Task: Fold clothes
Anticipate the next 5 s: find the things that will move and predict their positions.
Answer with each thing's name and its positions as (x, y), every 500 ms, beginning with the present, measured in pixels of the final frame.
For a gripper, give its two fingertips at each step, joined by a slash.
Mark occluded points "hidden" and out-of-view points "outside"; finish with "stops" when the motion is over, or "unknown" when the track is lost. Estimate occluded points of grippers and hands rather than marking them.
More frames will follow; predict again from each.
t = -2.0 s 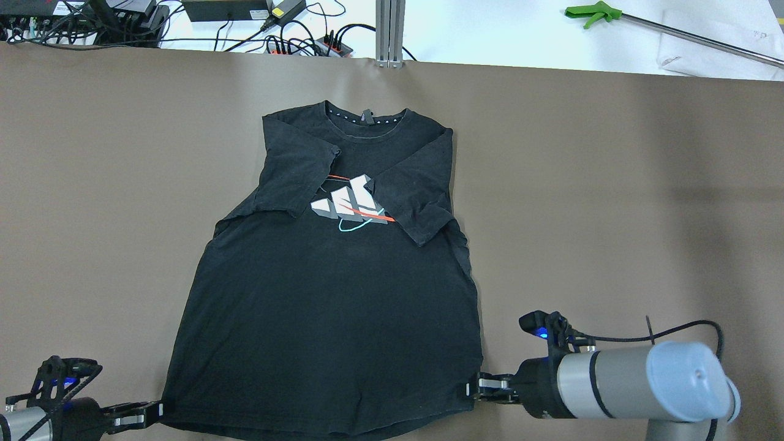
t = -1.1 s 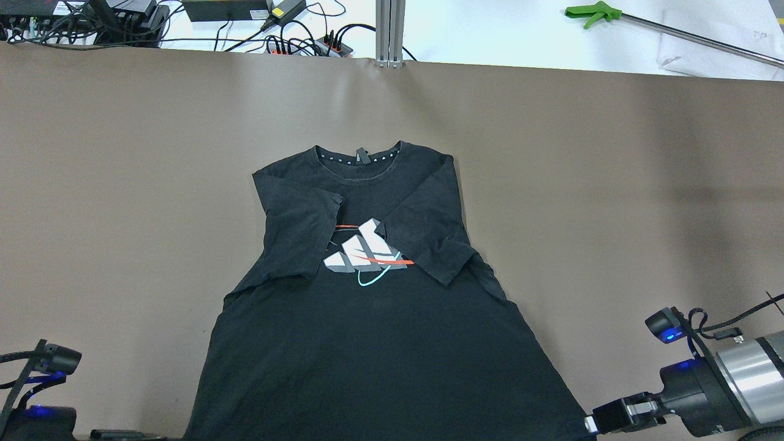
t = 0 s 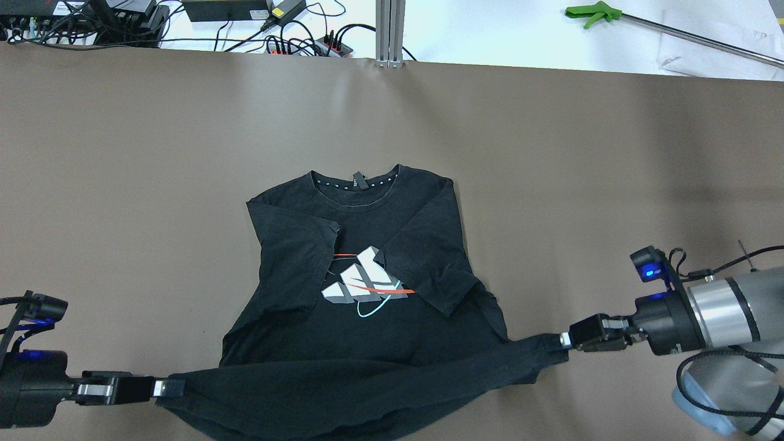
black t-shirt: (361, 316) (364, 283) (365, 269) (359, 258) (356, 245) (355, 235) (355, 236) (361, 243) stops
robot's left gripper: (188, 387)/(188, 387) (201, 294)/(202, 293) (223, 210)/(224, 210) (209, 187)/(210, 186) (209, 167)/(210, 167) (207, 158)/(208, 158) (218, 151)/(219, 151) (207, 151)/(230, 139) (199, 145)/(232, 128) (206, 134)/(240, 116) (206, 132)/(240, 113)
robot's right gripper: (542, 345)/(542, 345) (528, 266)/(528, 266) (510, 217)/(511, 217) (500, 184)/(501, 184) (505, 171)/(506, 172) (507, 165)/(507, 166) (488, 156)/(489, 156) (483, 159)/(493, 165) (482, 165)/(512, 183) (481, 240)/(513, 258) (479, 287)/(512, 304)

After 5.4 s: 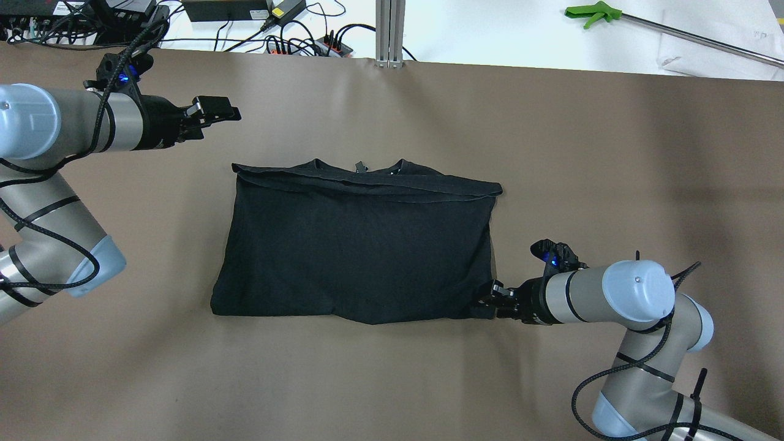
black t-shirt: (359, 244) (360, 245) (365, 260) (373, 292) (377, 308) stops
robot's left gripper: (204, 132)/(239, 114) (204, 133)/(238, 115) (203, 129)/(237, 111) (200, 129)/(235, 111) (199, 130)/(234, 114) (205, 157)/(239, 140) (212, 238)/(246, 221) (200, 281)/(236, 266) (204, 298)/(239, 284) (209, 298)/(244, 285) (224, 295)/(249, 285)
robot's right gripper: (475, 301)/(498, 312) (485, 310)/(486, 310) (489, 329)/(490, 329) (455, 419)/(456, 419) (452, 419)/(463, 423) (480, 300)/(516, 319) (489, 266)/(526, 282) (491, 261)/(527, 277) stops

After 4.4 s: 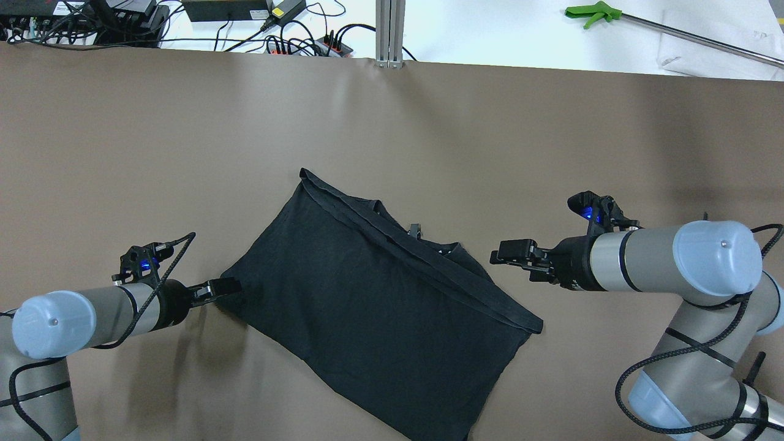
black t-shirt: (377, 310) (378, 310) (379, 310) (382, 306) (385, 284) (380, 248) (375, 230) stops
robot's left gripper: (207, 299)/(241, 286) (219, 296)/(250, 284) (241, 292)/(245, 291) (244, 281)/(245, 281) (271, 207)/(272, 206) (311, 124)/(313, 123) (322, 98)/(325, 97) (284, 72)/(317, 64) (276, 69)/(313, 60) stops
robot's right gripper: (492, 258)/(528, 275) (493, 256)/(529, 273) (494, 256)/(530, 273) (495, 257)/(531, 274) (499, 257)/(535, 274) (503, 253)/(538, 270) (502, 253)/(538, 270) (492, 242)/(529, 260) (456, 255)/(498, 267) (433, 334)/(476, 323) (425, 363)/(467, 347)

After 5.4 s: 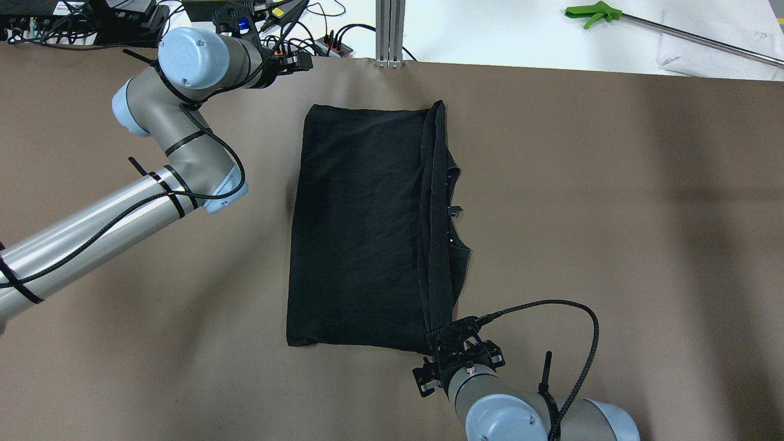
black t-shirt: (374, 230) (374, 230) (374, 230) (374, 230) (375, 229) (389, 244) (403, 263) (407, 269) stops
robot's right gripper: (427, 361)/(466, 346) (427, 364)/(459, 352) (436, 360)/(444, 356) (442, 352)/(442, 352) (459, 322)/(460, 321) (490, 355)/(490, 355) (514, 405)/(516, 406) (485, 338)/(513, 347) (458, 248)/(503, 258) (441, 208)/(484, 216) (432, 174)/(471, 180)

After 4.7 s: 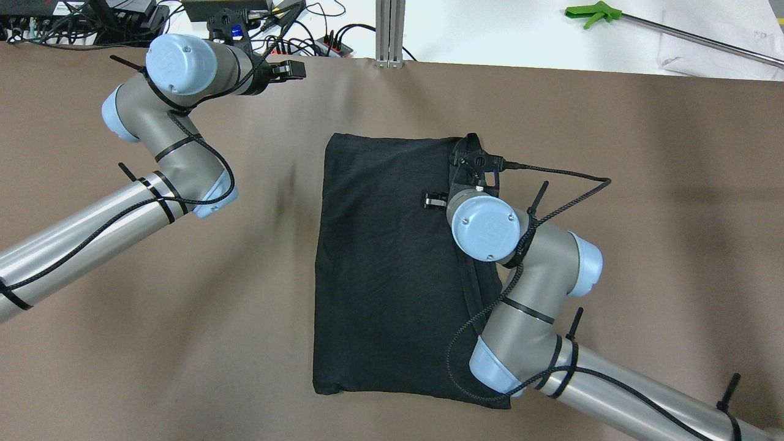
robot's right gripper: (437, 196)/(478, 203) (432, 167)/(470, 172) (434, 159)/(471, 162) (443, 152)/(476, 152) (449, 150)/(480, 149) (450, 151)/(477, 150) (467, 150)/(494, 147) (531, 145)/(558, 138) (490, 133)/(522, 129) (458, 167)/(496, 164) (468, 190)/(506, 186)

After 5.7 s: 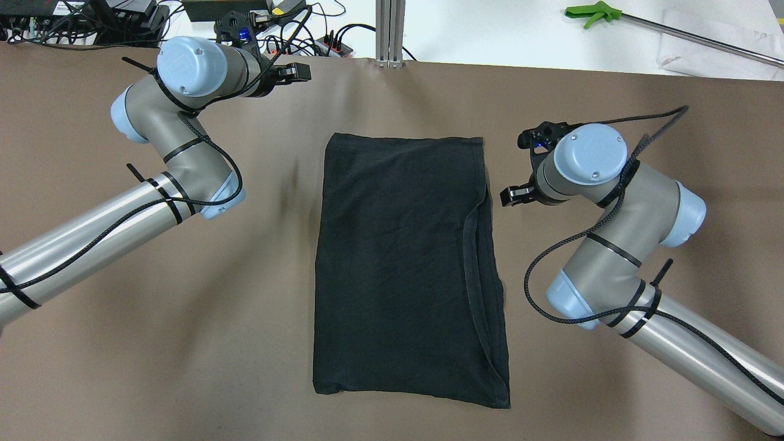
robot's right gripper: (512, 200)/(553, 192) (471, 210)/(514, 206) (458, 222)/(499, 219) (474, 231)/(514, 228) (515, 243)/(556, 233) (480, 230)/(522, 224) (455, 262)/(497, 255) (467, 273)/(508, 266) (520, 252)/(560, 241) (521, 226)/(563, 217) (448, 181)/(489, 185)

